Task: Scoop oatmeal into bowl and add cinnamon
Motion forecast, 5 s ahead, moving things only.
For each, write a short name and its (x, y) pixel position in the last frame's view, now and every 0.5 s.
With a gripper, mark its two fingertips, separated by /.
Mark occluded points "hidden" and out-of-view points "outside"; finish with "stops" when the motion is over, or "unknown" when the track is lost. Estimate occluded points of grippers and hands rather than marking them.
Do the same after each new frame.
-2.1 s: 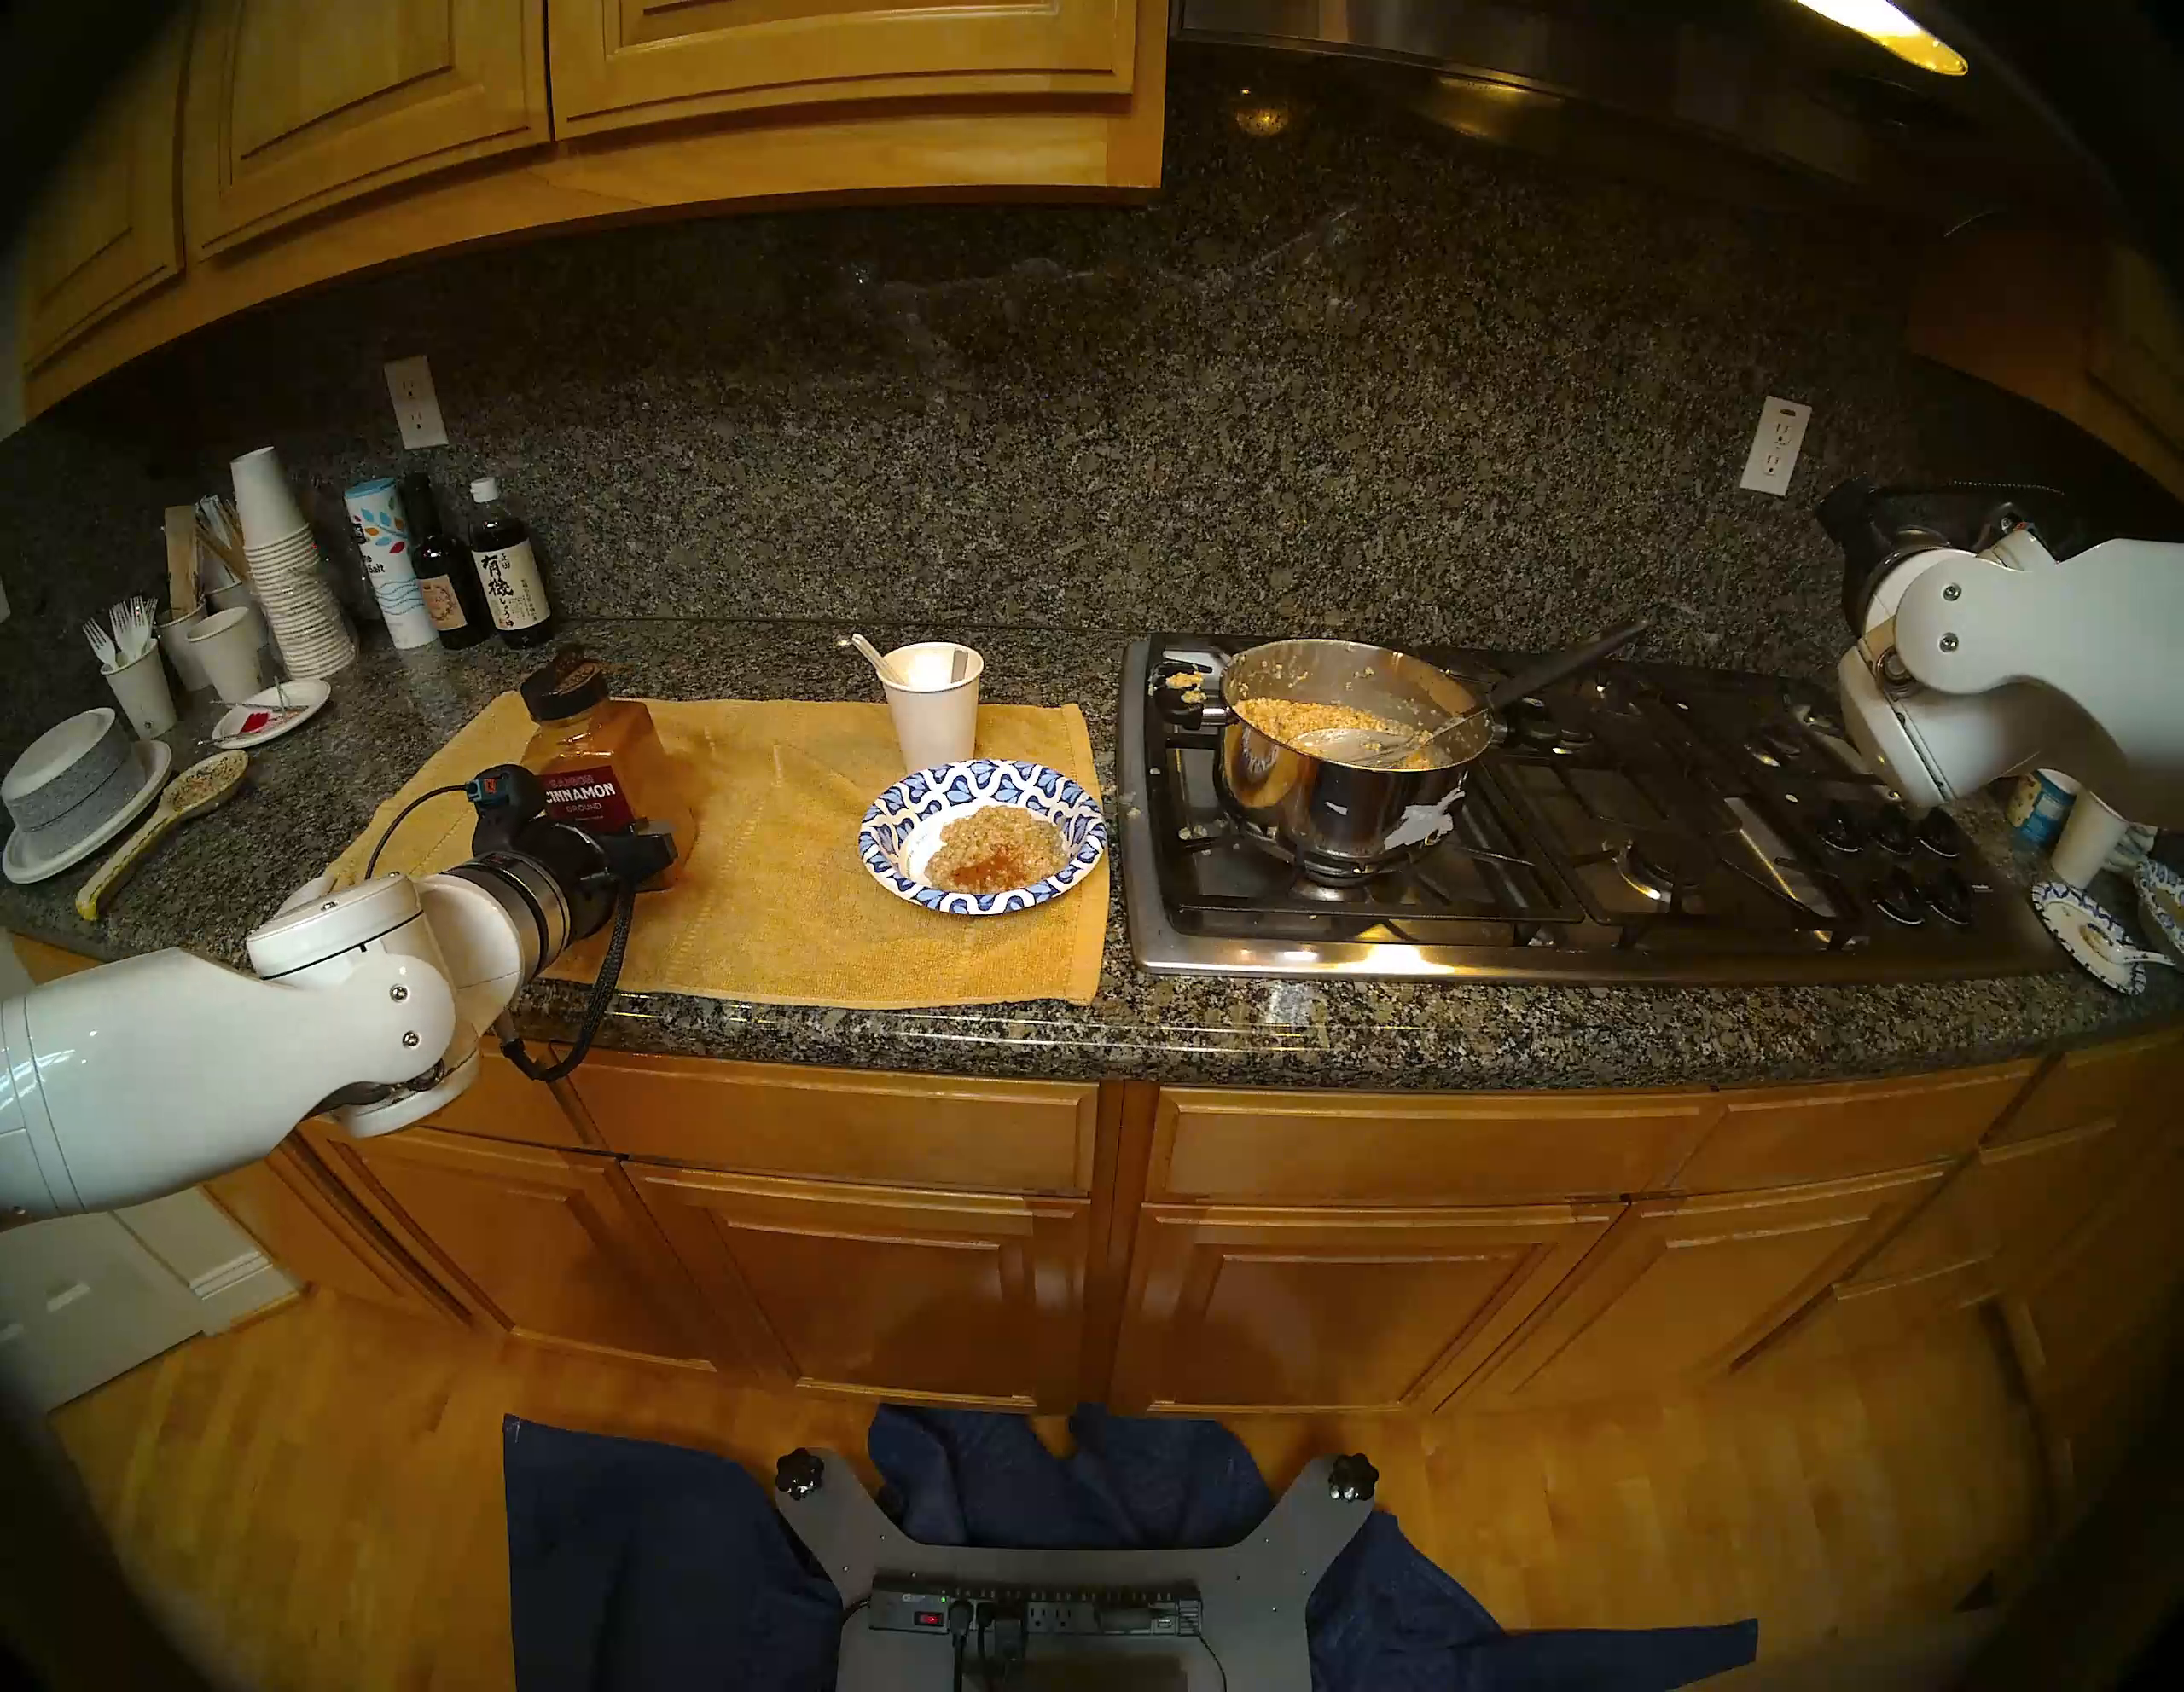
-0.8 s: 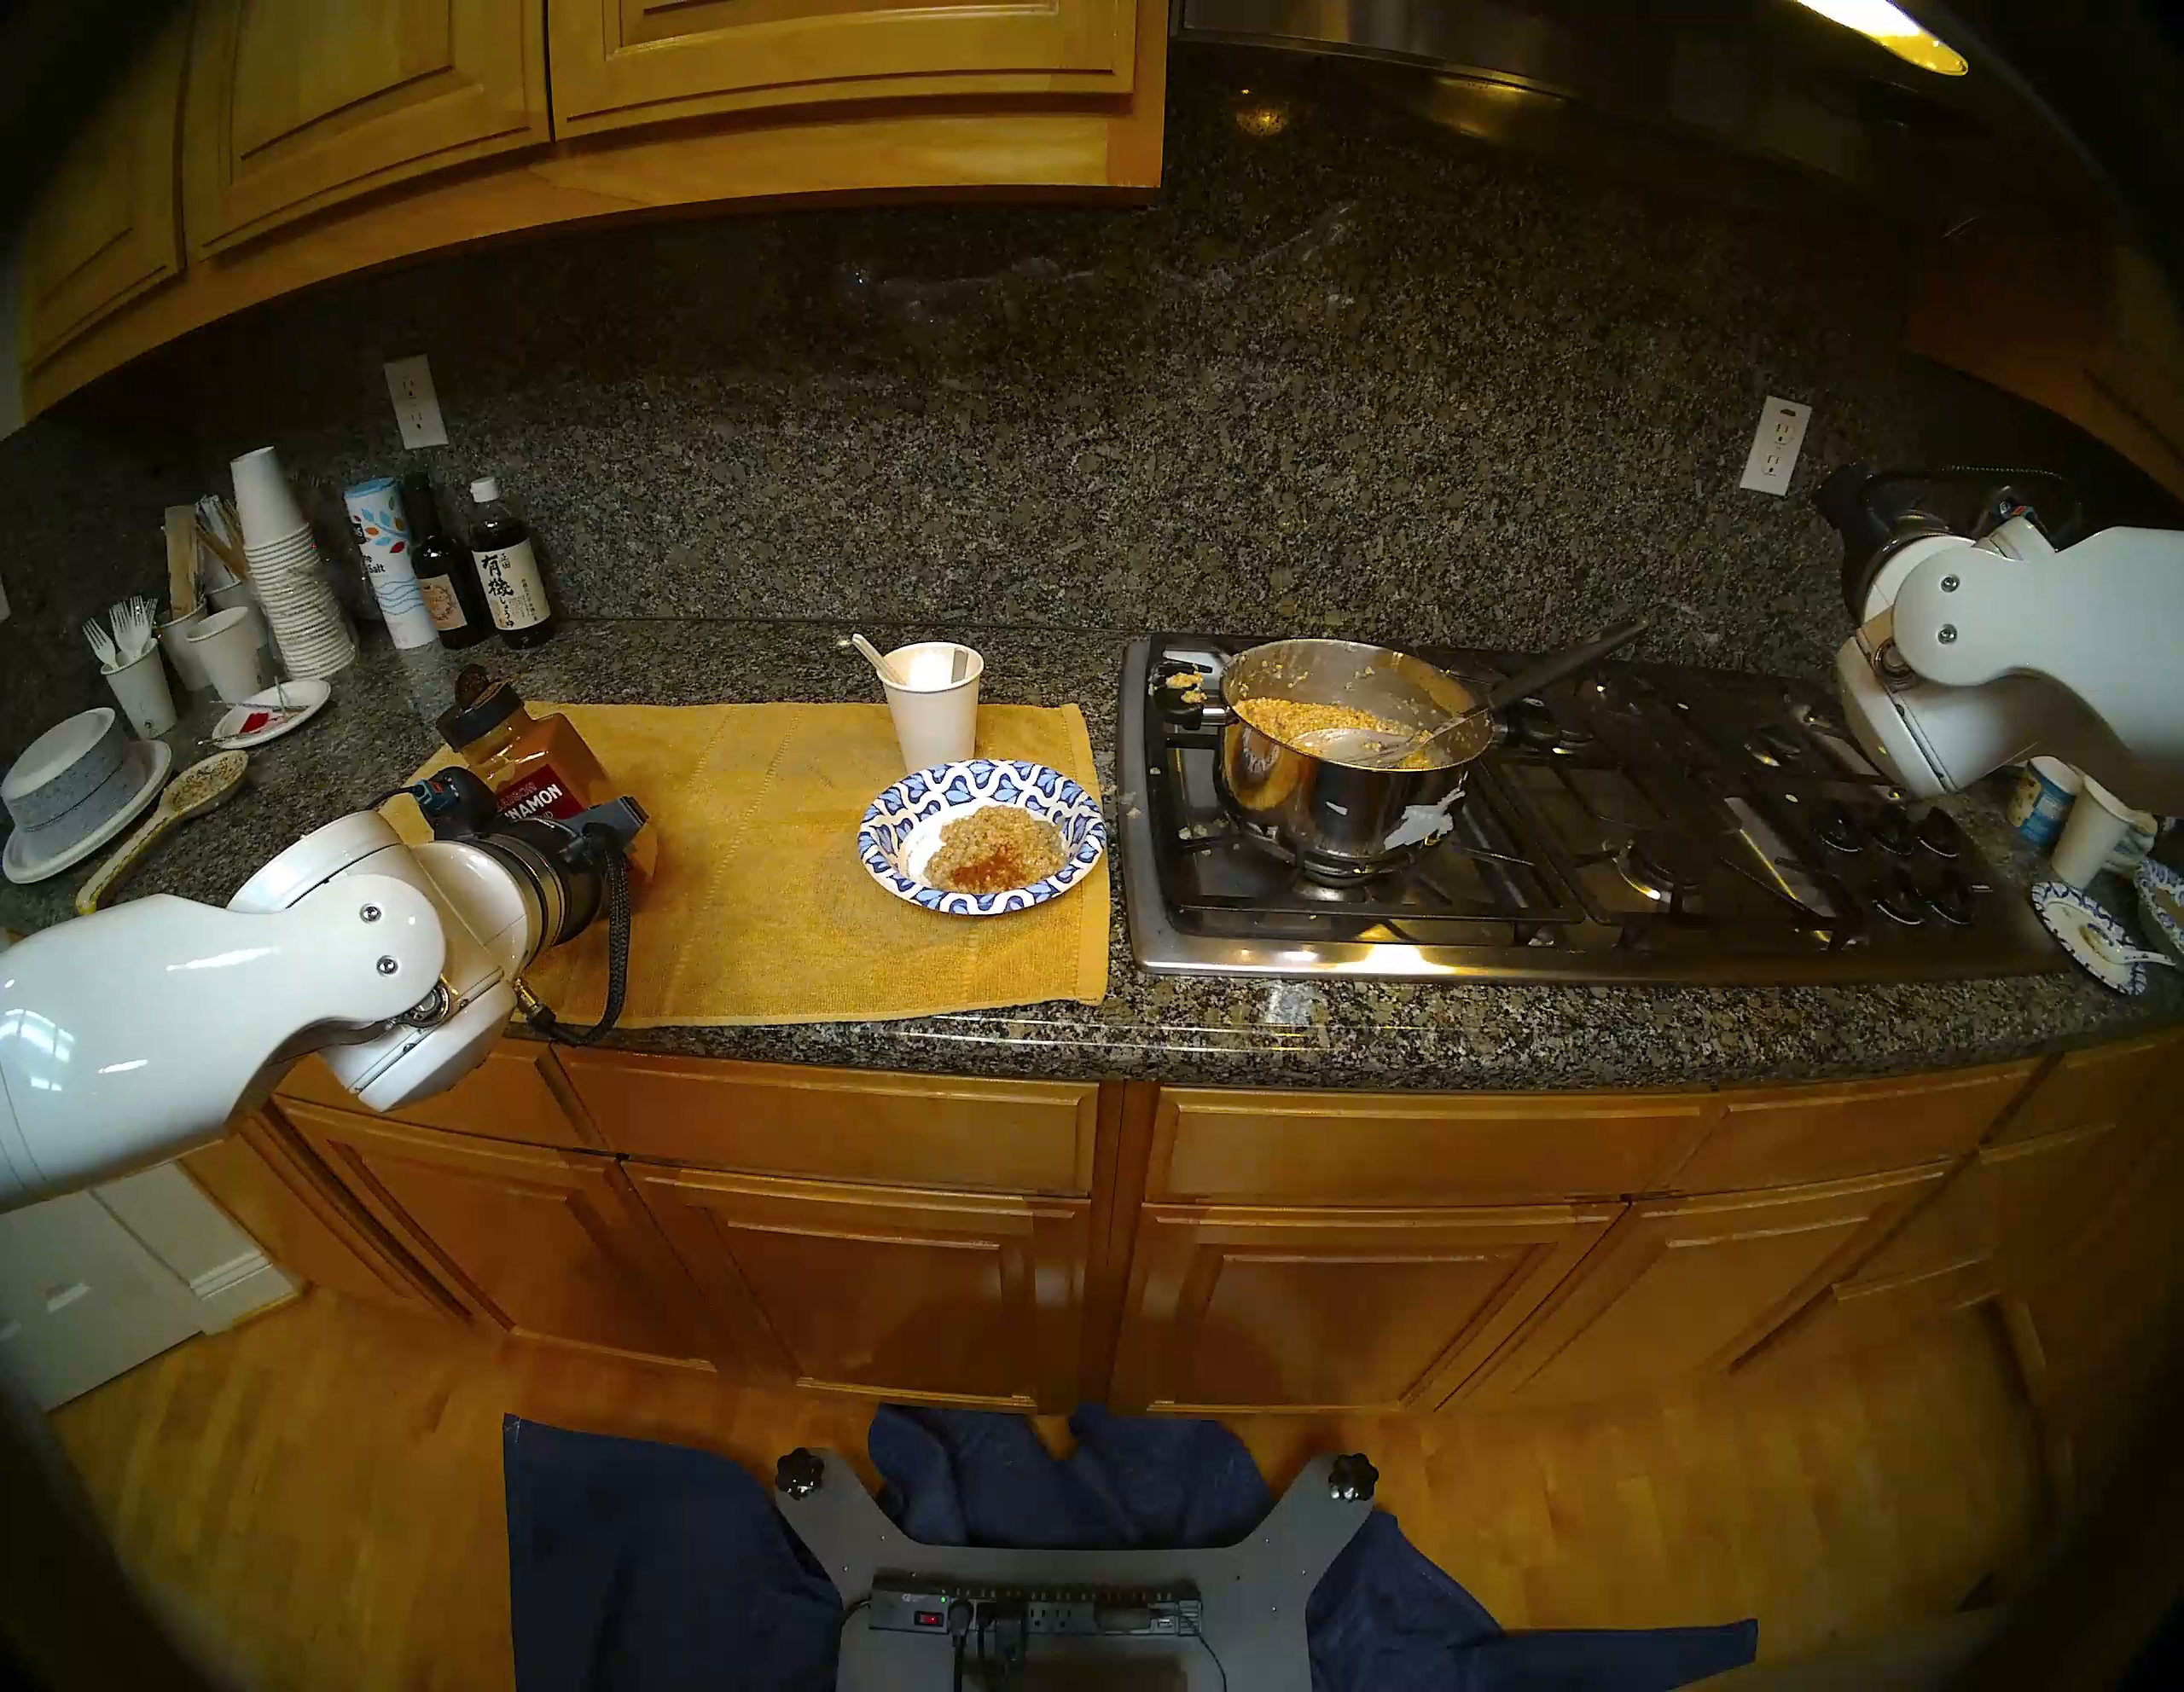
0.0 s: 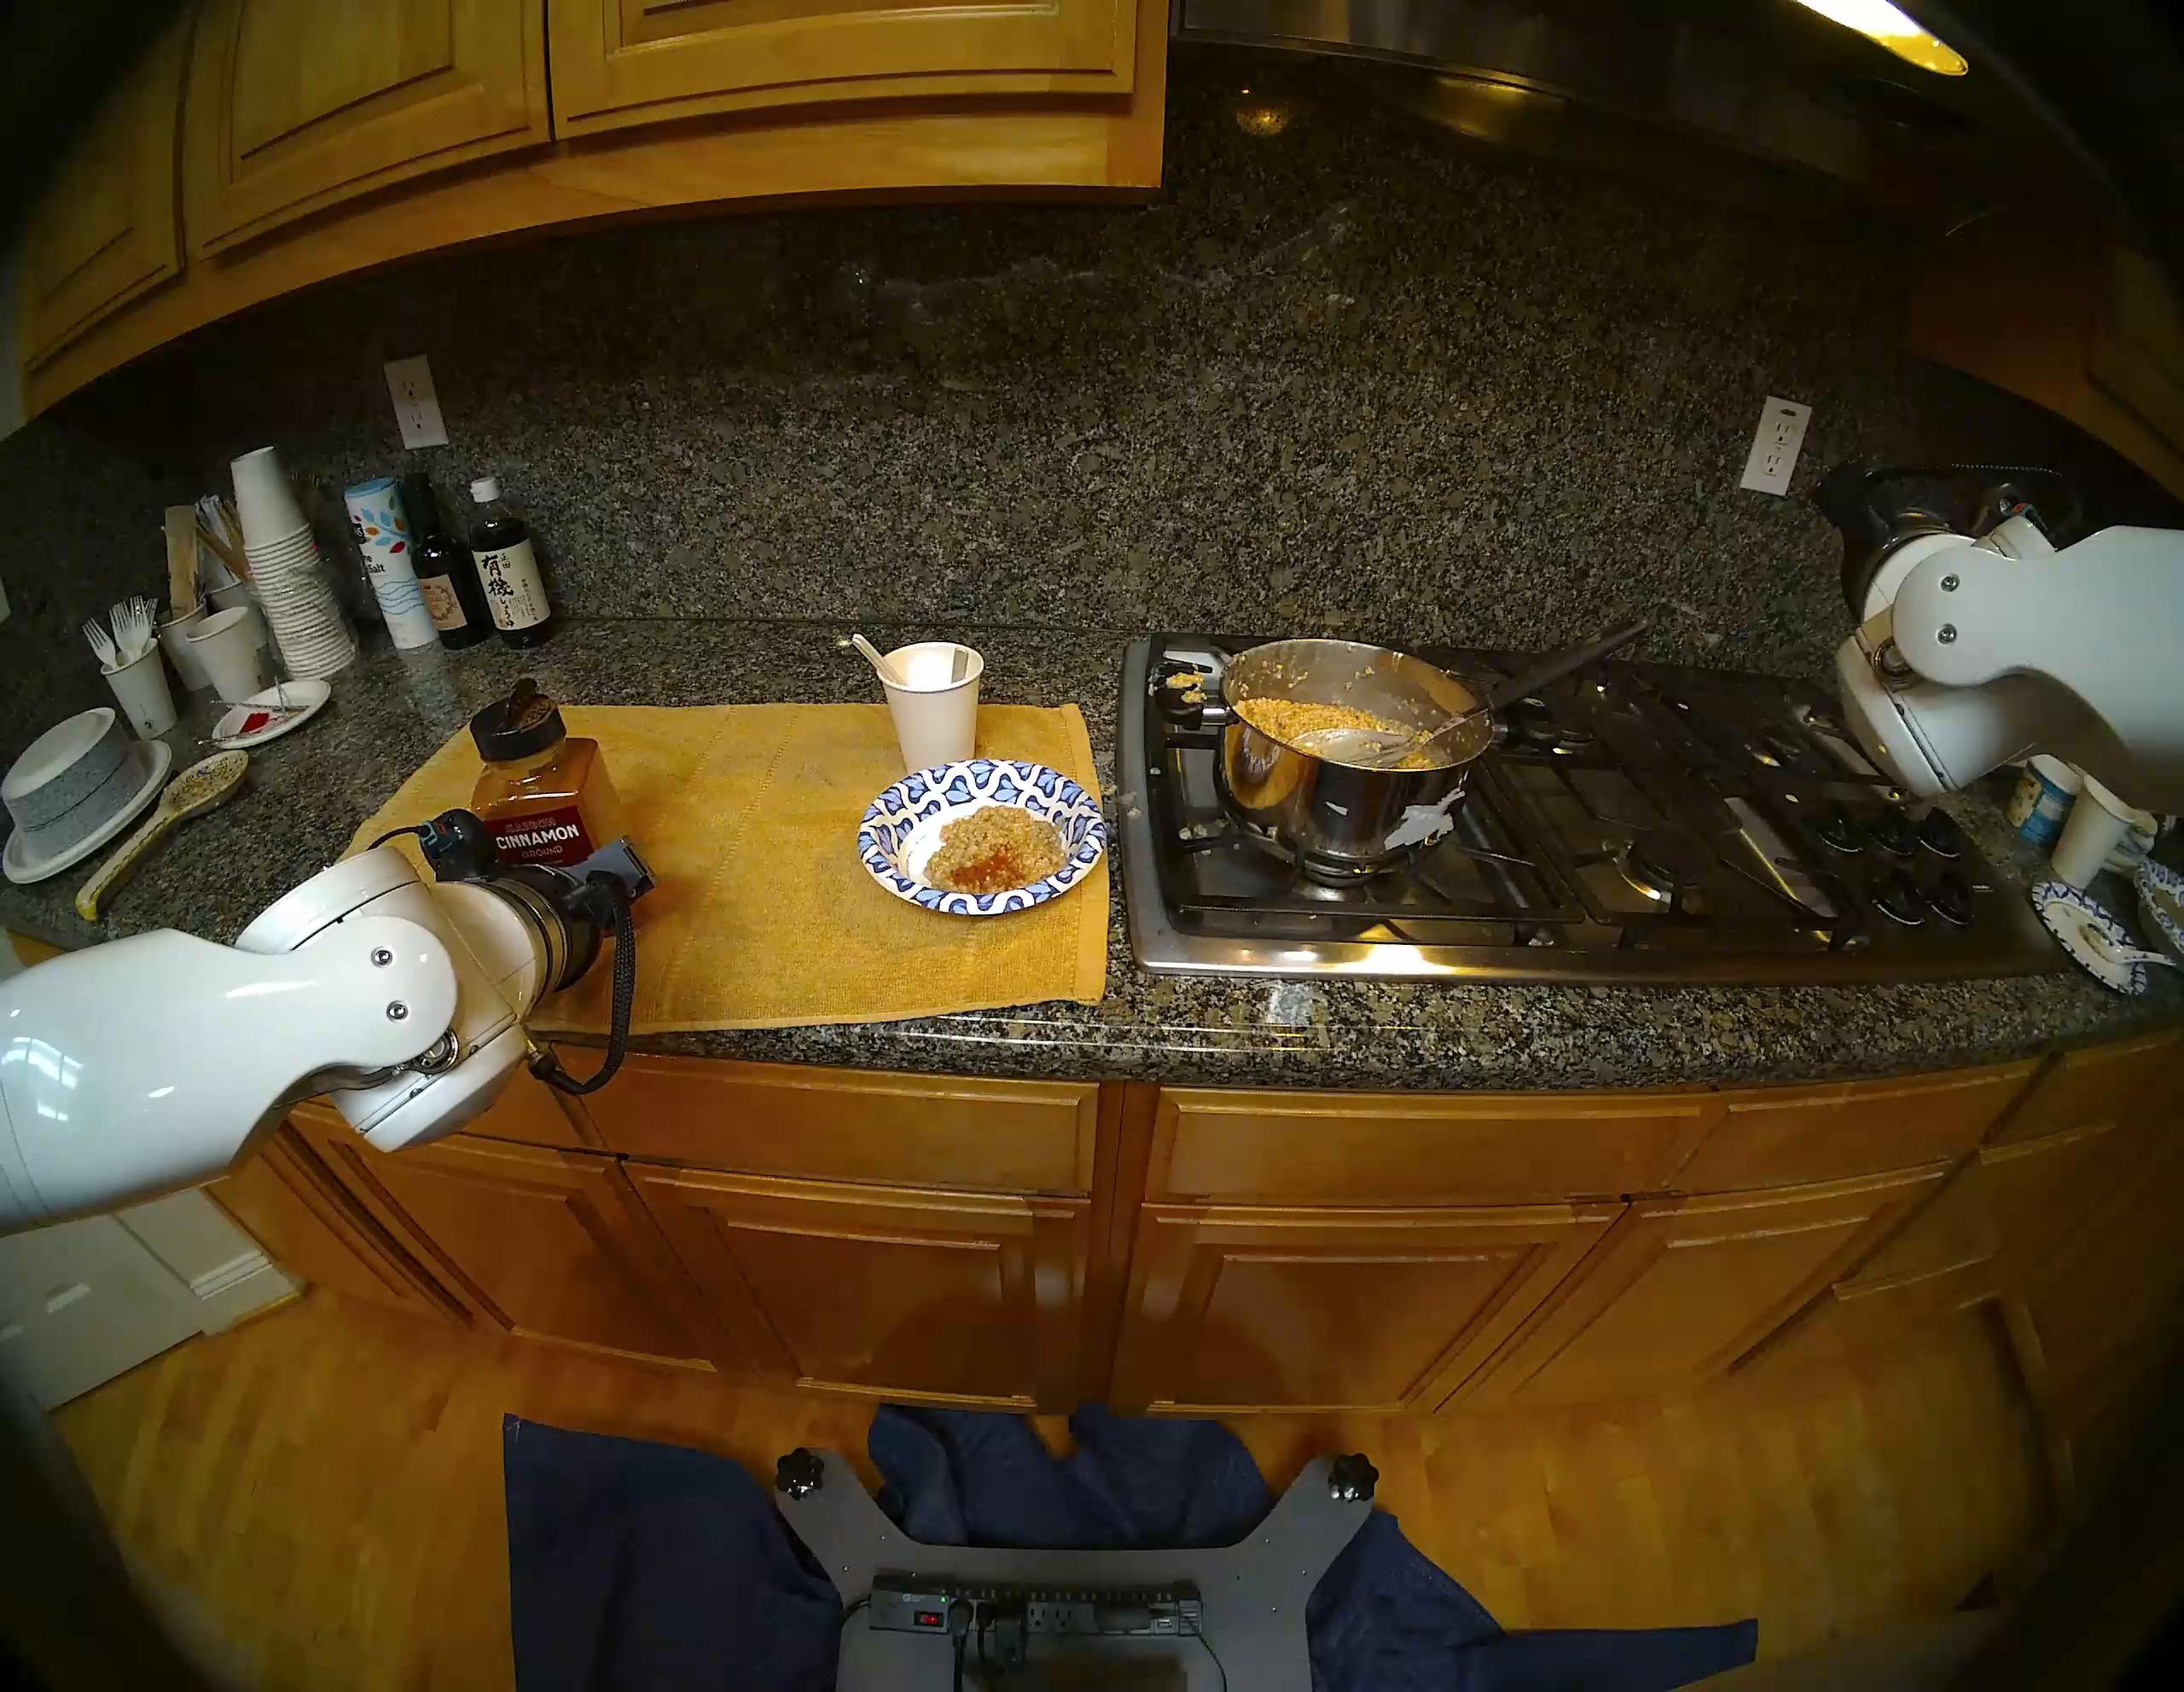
left gripper: (508, 843)/(631, 846) (488, 805)/(614, 808) (471, 788)/(597, 795) (399, 682)/(522, 672) (386, 628)/(508, 617) (403, 452)/(535, 420) (532, 488)/(686, 454) (693, 778)/(853, 785) (833, 812)/(983, 836) (874, 801)/(1024, 827) (860, 778)/(1010, 802)

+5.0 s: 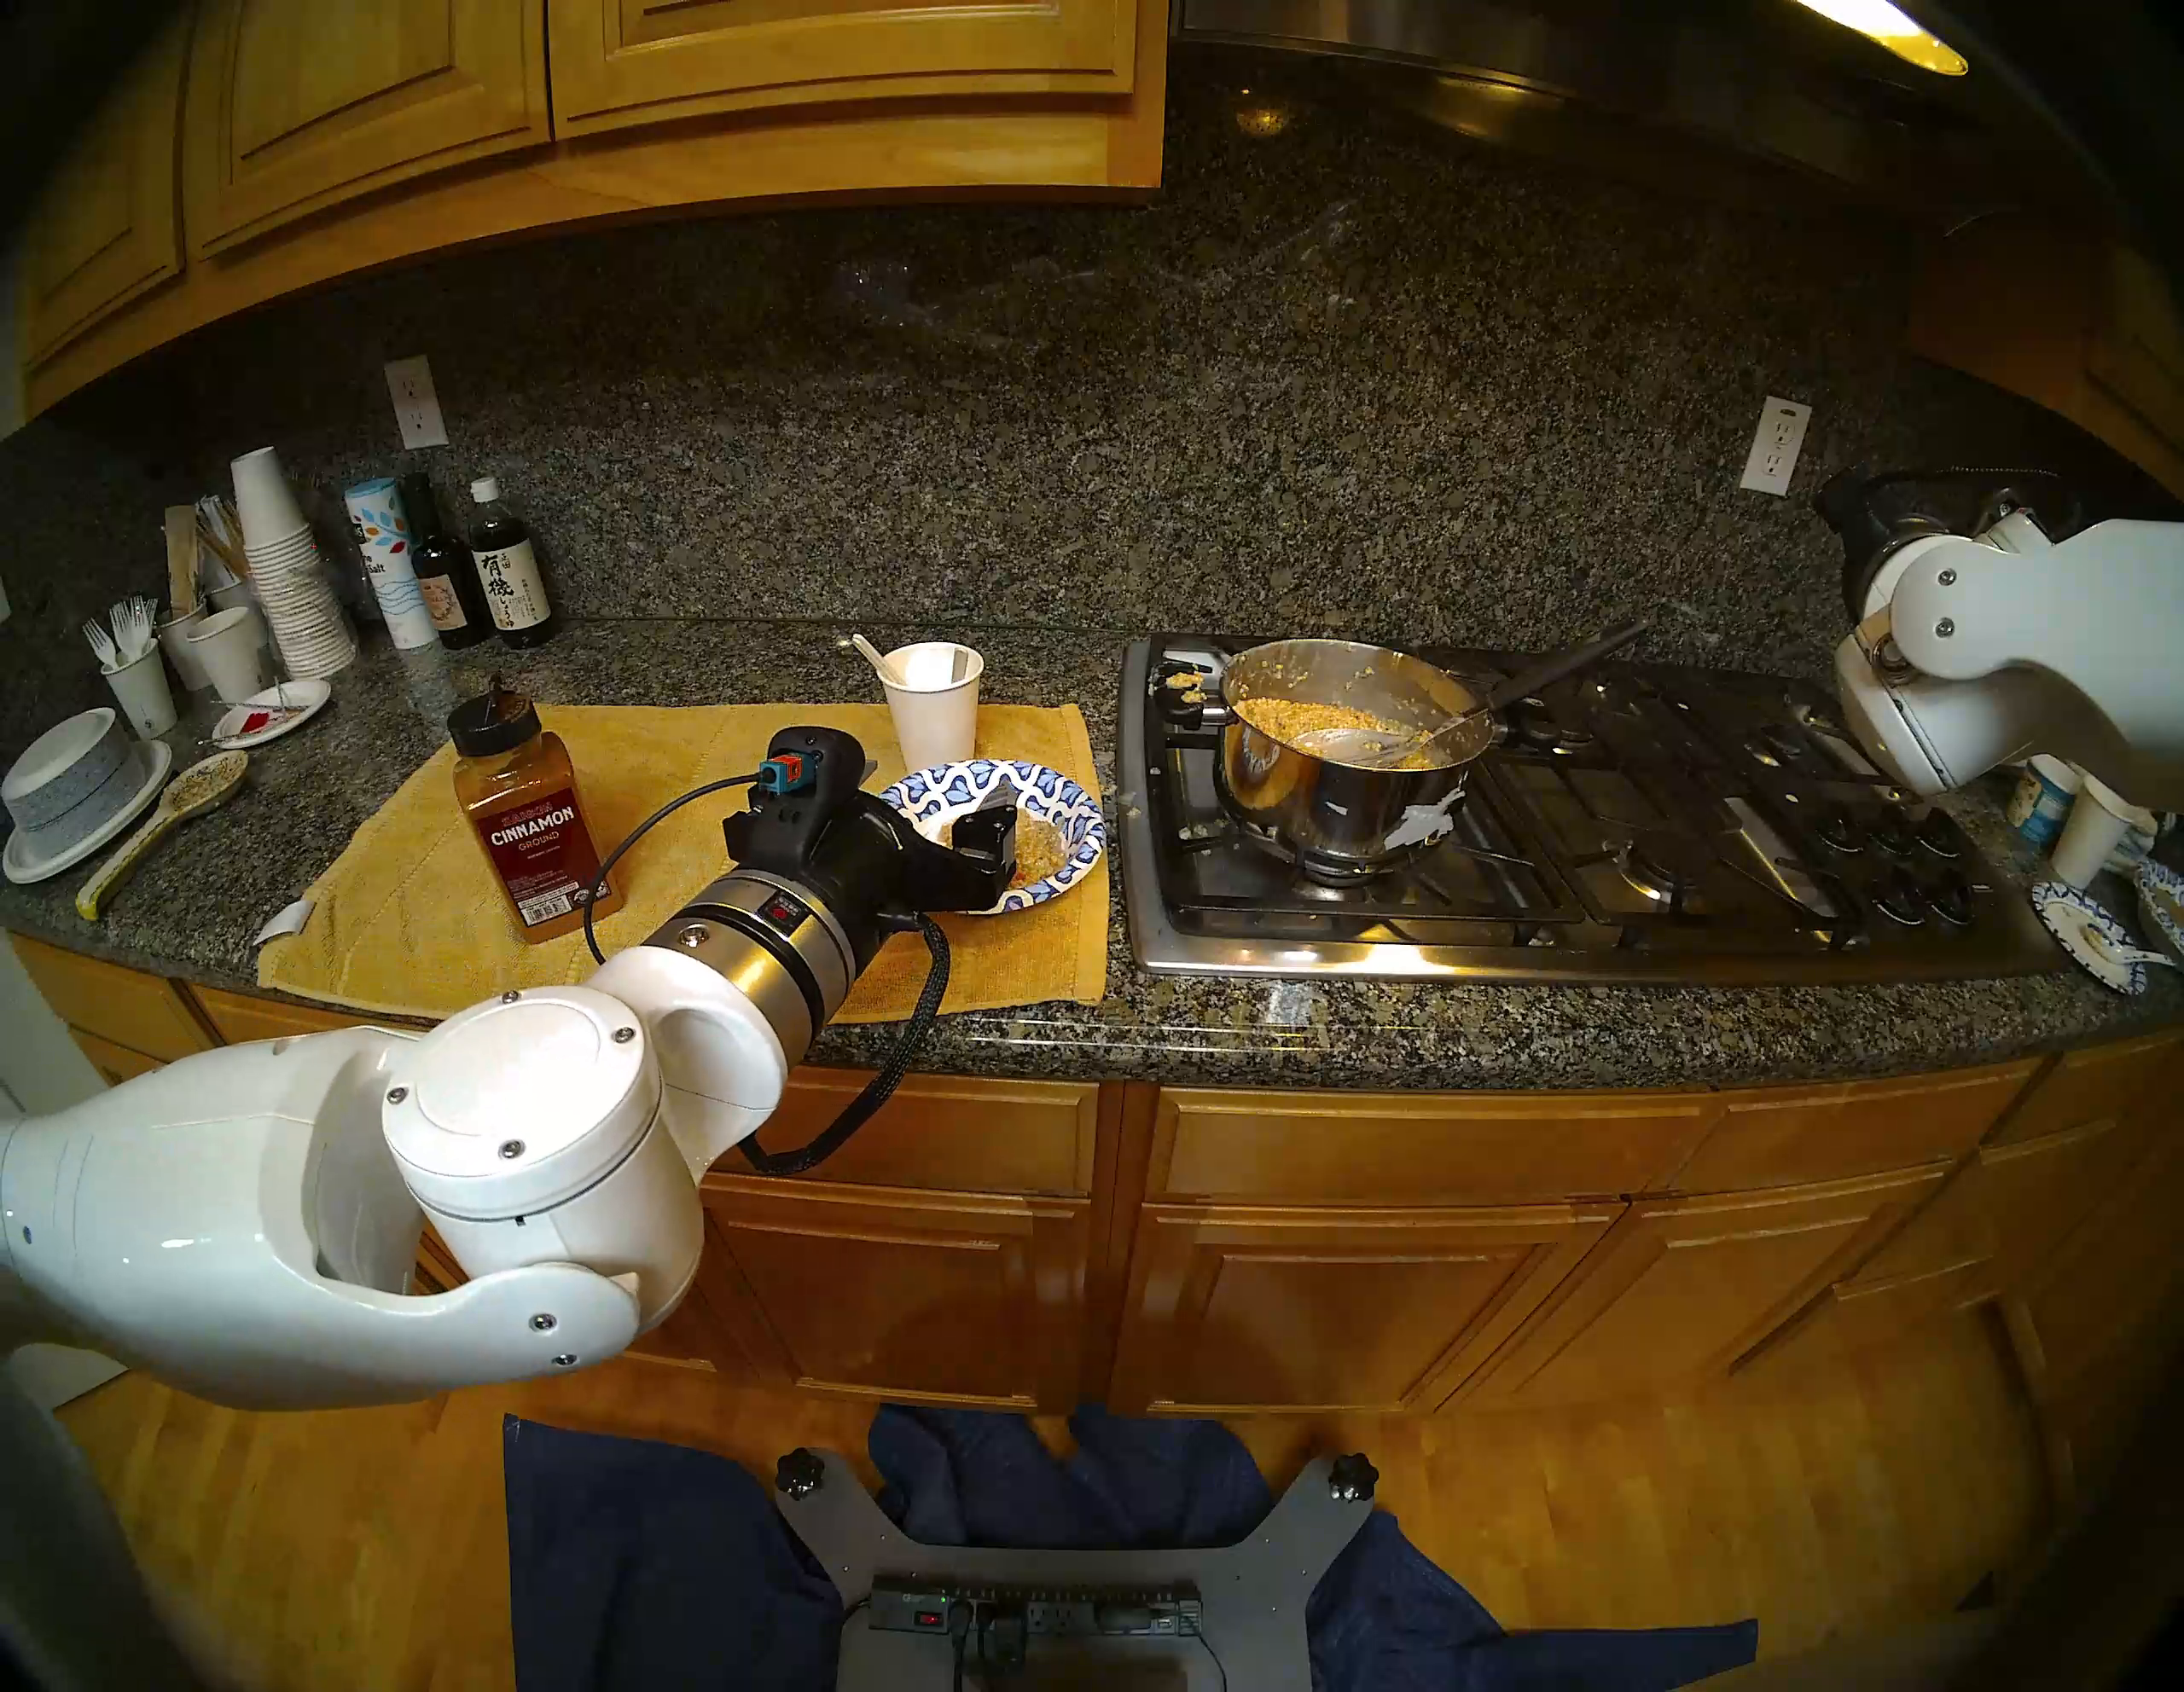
left gripper: (860, 778)/(1010, 802) (836, 771)/(1003, 788) (822, 750)/(996, 767) (843, 730)/(1014, 747) (853, 675)/(1031, 689) (867, 645)/(1041, 655) (878, 650)/(1047, 669) (884, 655)/(1044, 679) (915, 663)/(1021, 679) (945, 669)/(969, 672) (928, 662)/(952, 665)

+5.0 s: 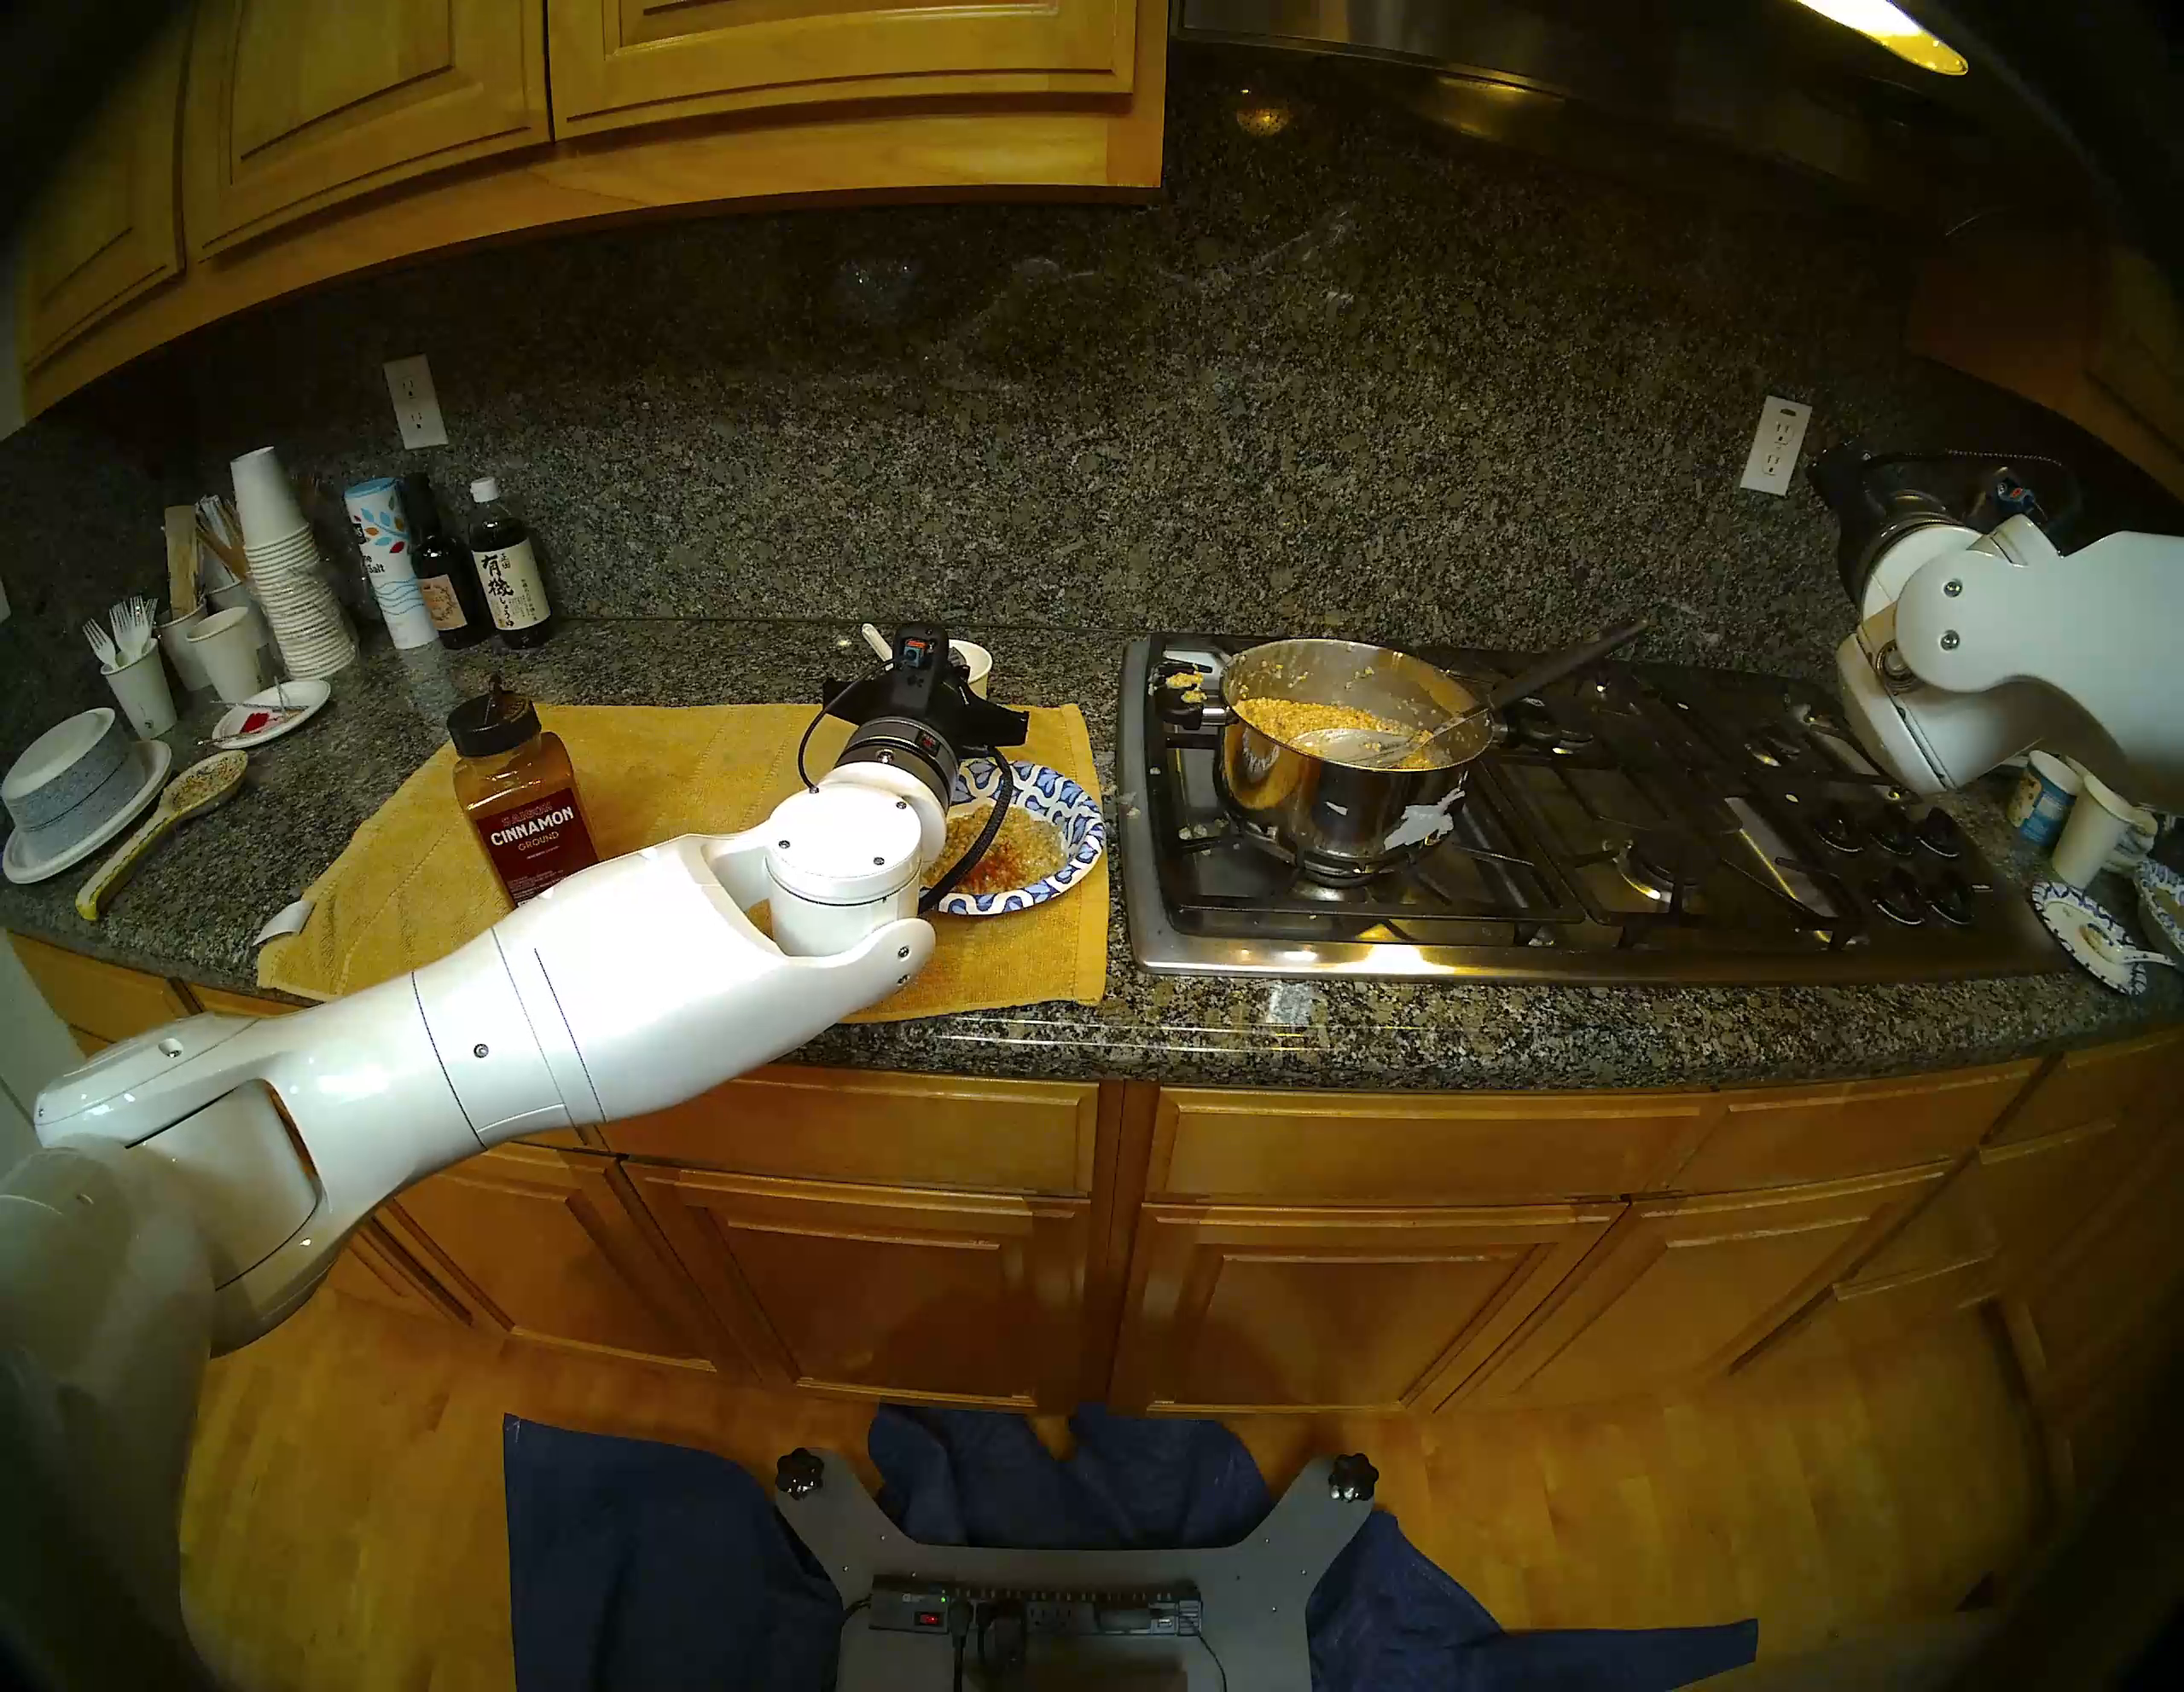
white plastic spoon: (908, 682) hidden hidden (955, 546) (932, 426) (917, 495) (882, 628) (893, 727) (918, 812) (944, 793) (949, 727)
left gripper: (928, 662)/(952, 665) (911, 628)/(935, 631) (911, 576)/(935, 580) (932, 491)/(955, 495) (891, 379)/(915, 382) (871, 435)/(895, 439) (850, 572)/(874, 579) (869, 671)/(891, 679) (897, 754)/(918, 764) (925, 733)/(947, 744) (929, 660)/(952, 671)

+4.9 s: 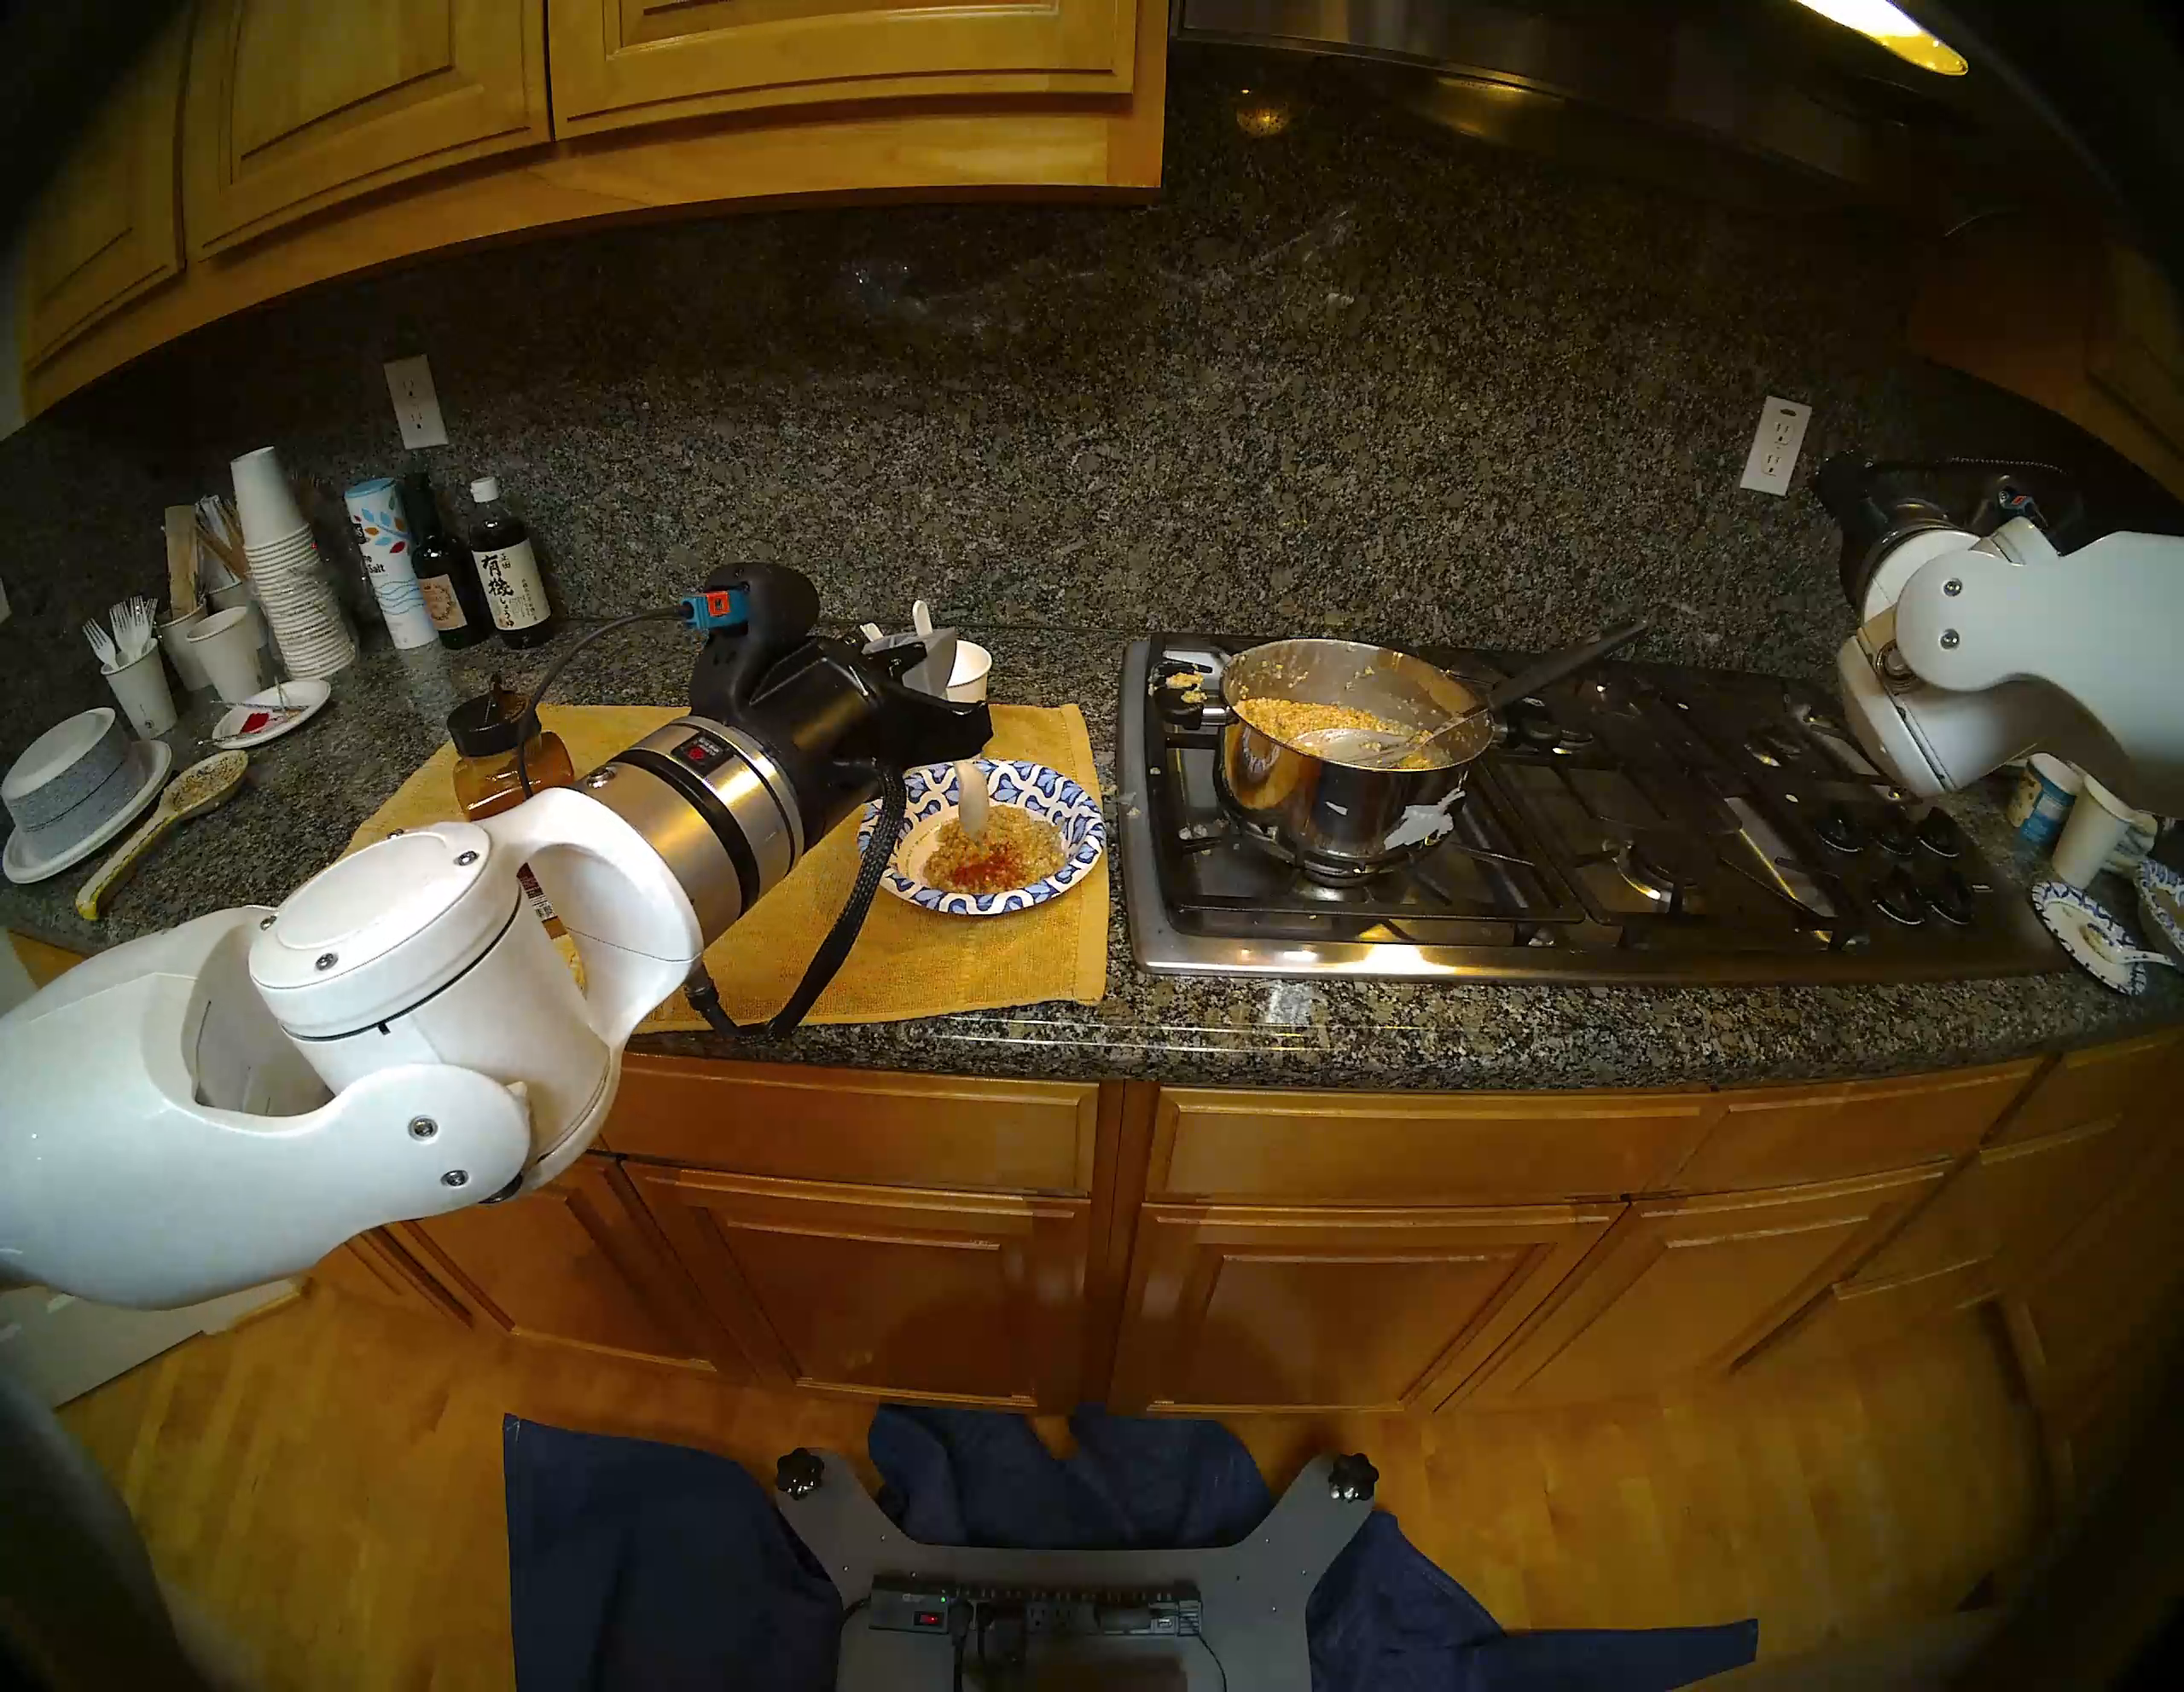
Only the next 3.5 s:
white plastic spoon: (952, 720) (935, 757) (933, 784) (952, 801) (984, 813) stops
left gripper: (928, 652)/(952, 662) (932, 693)/(952, 706) (946, 727)/(964, 738) (970, 742)/(988, 753) (999, 760)/(1016, 770) (997, 768)/(1043, 799) (968, 759)/(1080, 827) (979, 643)/(1113, 699)

